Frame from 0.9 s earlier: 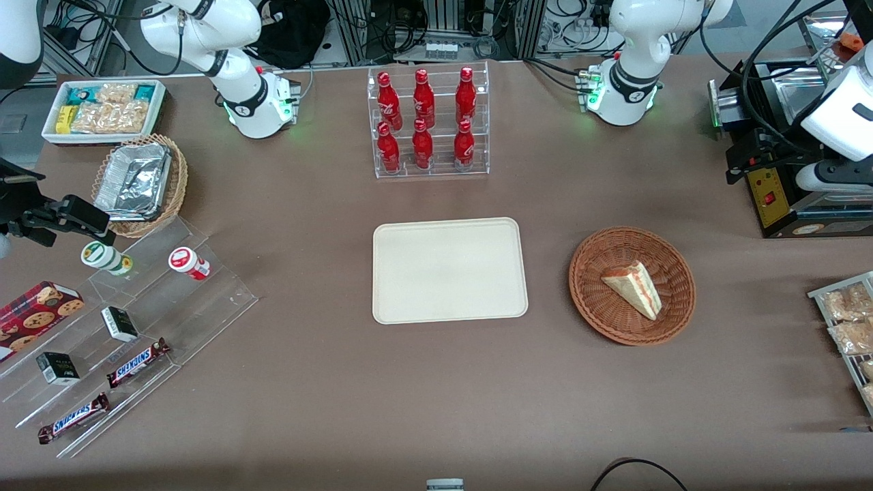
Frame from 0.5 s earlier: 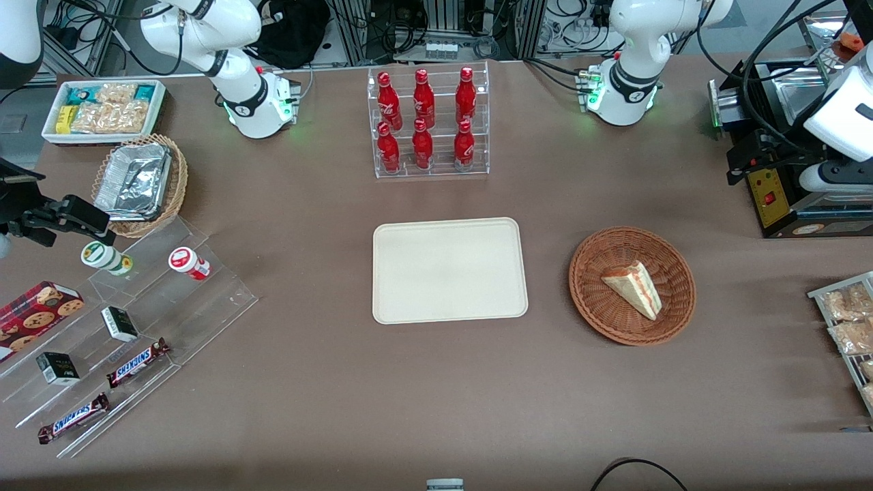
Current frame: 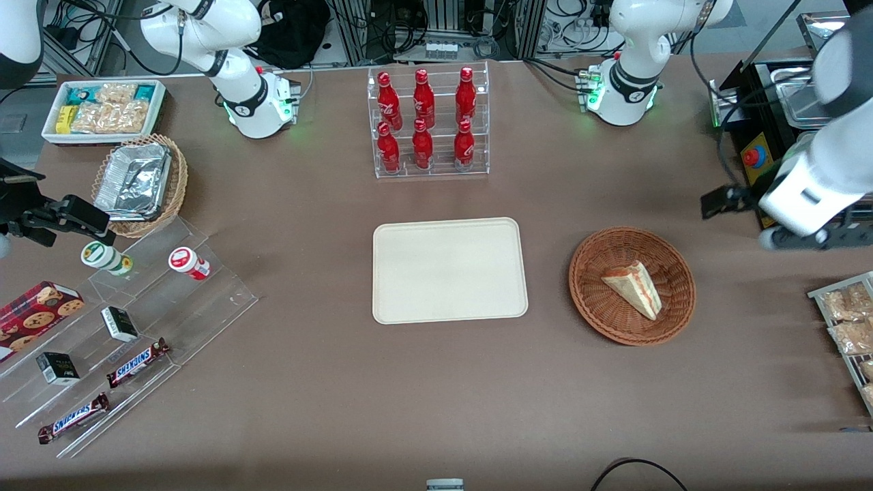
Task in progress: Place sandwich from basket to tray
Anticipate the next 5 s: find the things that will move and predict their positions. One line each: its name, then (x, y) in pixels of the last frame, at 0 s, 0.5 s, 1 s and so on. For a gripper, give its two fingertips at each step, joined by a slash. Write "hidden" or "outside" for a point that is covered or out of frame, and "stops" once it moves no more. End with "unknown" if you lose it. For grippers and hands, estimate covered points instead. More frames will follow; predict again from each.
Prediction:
triangular sandwich: (633, 288) (633, 288) (633, 288) (633, 288) (631, 288) (624, 287) (549, 276) (481, 275) (454, 267) stops
gripper: (705, 215)/(758, 213) (656, 267)/(692, 249) (631, 274)/(659, 252) (624, 283)/(651, 262) (627, 288)/(642, 276) (637, 280)/(645, 275) (546, 257)/(552, 255) (475, 256)/(481, 256) (452, 251)/(458, 251) (445, 249)/(458, 250) (445, 261)/(484, 259)

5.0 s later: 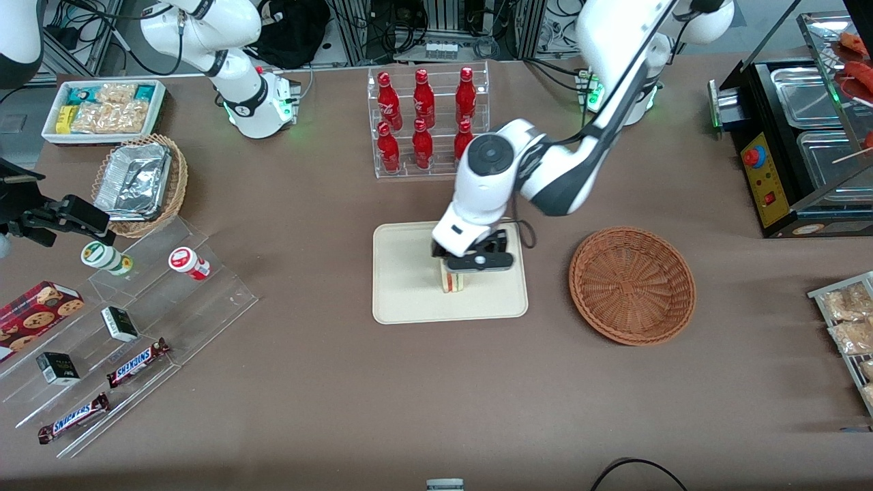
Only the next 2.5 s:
gripper: (446, 262)/(485, 259) (540, 260)/(584, 247) (634, 225)/(683, 213) (694, 190)/(749, 186) (721, 181)/(778, 179) (737, 181)/(796, 178)

